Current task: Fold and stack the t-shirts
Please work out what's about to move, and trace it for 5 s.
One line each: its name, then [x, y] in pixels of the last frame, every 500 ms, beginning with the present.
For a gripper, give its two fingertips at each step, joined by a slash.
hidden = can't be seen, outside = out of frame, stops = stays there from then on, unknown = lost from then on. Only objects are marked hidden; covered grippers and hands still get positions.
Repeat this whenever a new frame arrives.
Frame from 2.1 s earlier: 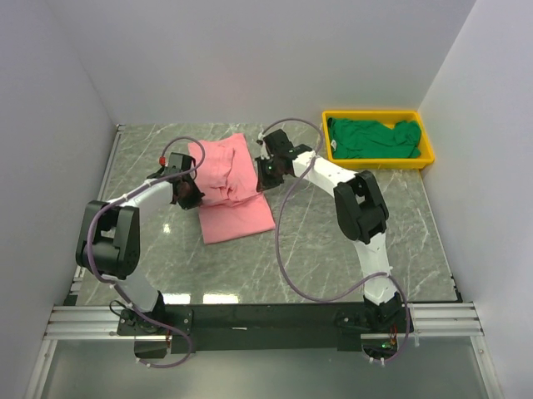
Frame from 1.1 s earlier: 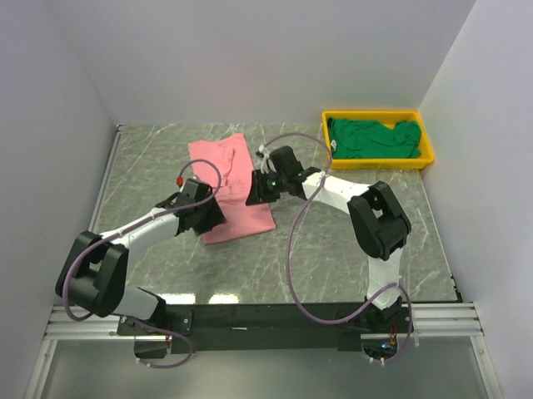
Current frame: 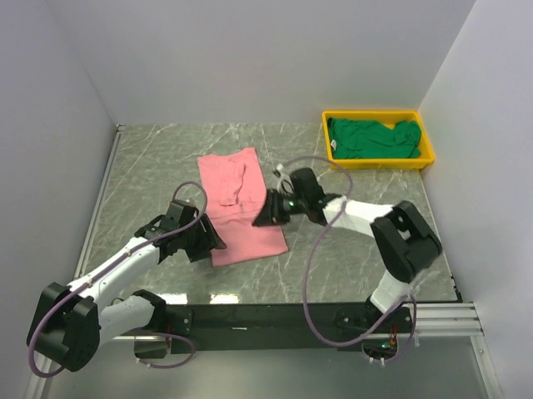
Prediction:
robot's left gripper: [212, 254]/[225, 246] [218, 261]/[231, 252] [218, 263]/[230, 255] [202, 264]/[219, 254] [203, 271]/[221, 263] [202, 271]/[220, 263] [203, 272]/[221, 264] [205, 274]/[221, 267] [210, 270]/[221, 265] [212, 269]/[222, 266] [219, 267]/[219, 267]
robot's right gripper: [253, 225]/[256, 225] [228, 214]/[230, 215] [238, 203]/[241, 204] [268, 214]/[276, 214] [276, 254]/[289, 251] [280, 253]/[290, 251] [281, 252]/[288, 251] [283, 252]/[283, 252] stops

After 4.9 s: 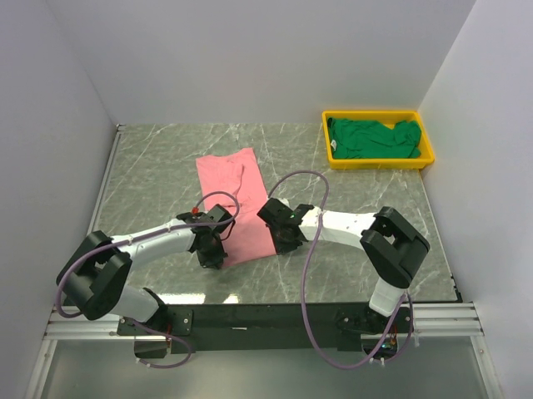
pink t-shirt: [239, 209] [250, 238] [254, 234] [259, 222] [255, 218] [254, 215] [253, 211] [251, 211] [246, 207] stops
robot's left gripper: [219, 267]/[219, 267] [224, 297]/[224, 297] [232, 273]/[232, 273] [224, 231]/[224, 231] [215, 212]/[215, 212] [214, 206]/[214, 206] [210, 203]/[213, 202] [206, 193]/[215, 188] [217, 195]/[223, 190] [210, 188]/[218, 182] [221, 233]/[223, 232]
robot's right gripper: [283, 252]/[283, 252] [302, 288]/[302, 288] [304, 263]/[304, 263] [298, 212]/[298, 212] [285, 188]/[285, 188] [278, 182]/[278, 182] [273, 178]/[276, 177] [267, 179]/[274, 178] [257, 180]/[261, 181] [265, 178]/[268, 180] [228, 220]/[229, 221]

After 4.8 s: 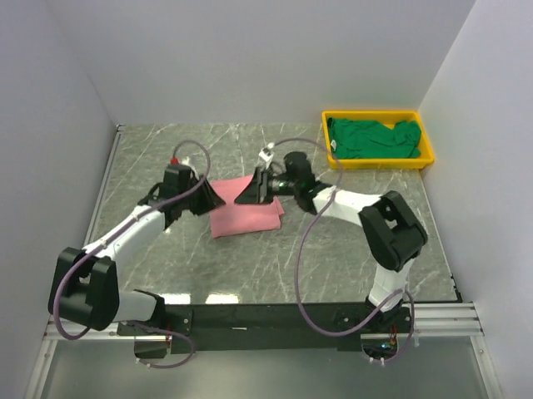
pink t-shirt: [244, 206] [244, 206] [244, 205] [244, 205] [244, 205] [244, 206] [263, 208] [317, 206] [367, 202] [390, 198] [403, 197]
robot's left gripper: [219, 206]/[224, 203] [220, 238]/[220, 238] [204, 233]/[206, 232] [163, 199]/[176, 192] [150, 202]/[165, 194] [149, 201]/[164, 193] [148, 200]/[163, 193] [149, 199]/[164, 192] [151, 199]/[167, 192] stops
robot's right gripper: [236, 200]/[237, 201] [244, 235]/[245, 235] [264, 218]/[265, 219] [277, 211]/[284, 212] [274, 204]/[287, 203] [265, 211]/[276, 209] [292, 210]/[293, 210] [351, 207]/[352, 206] [393, 207]/[394, 207] [418, 204]/[420, 204] [429, 209]/[435, 209]

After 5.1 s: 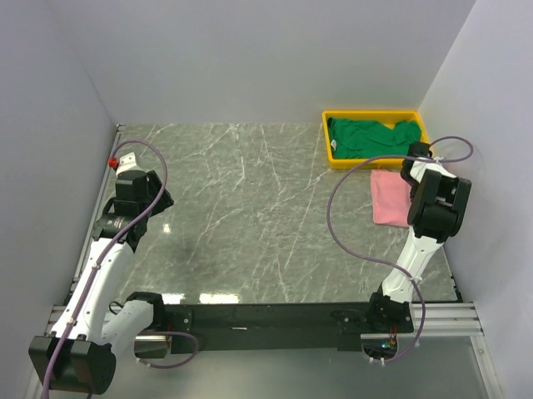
robot's left gripper: [153, 200]/[168, 194] [153, 200]/[168, 194] [153, 200]/[168, 194] [153, 200]/[168, 194] [153, 200]/[167, 193] [152, 200]/[167, 193] [137, 192]/[156, 182] [75, 192]/[107, 170] [75, 193]/[110, 173] [83, 194]/[118, 176] [97, 192]/[133, 179]
robot's right gripper: [429, 209]/[438, 210] [412, 186]/[424, 188] [373, 193]/[383, 194] [375, 195]/[375, 195] [371, 198]/[371, 198] [369, 184]/[380, 184] [408, 153]/[434, 168] [401, 187]/[429, 196] [407, 196]/[436, 204] [406, 198]/[436, 206] [403, 200]/[433, 207]

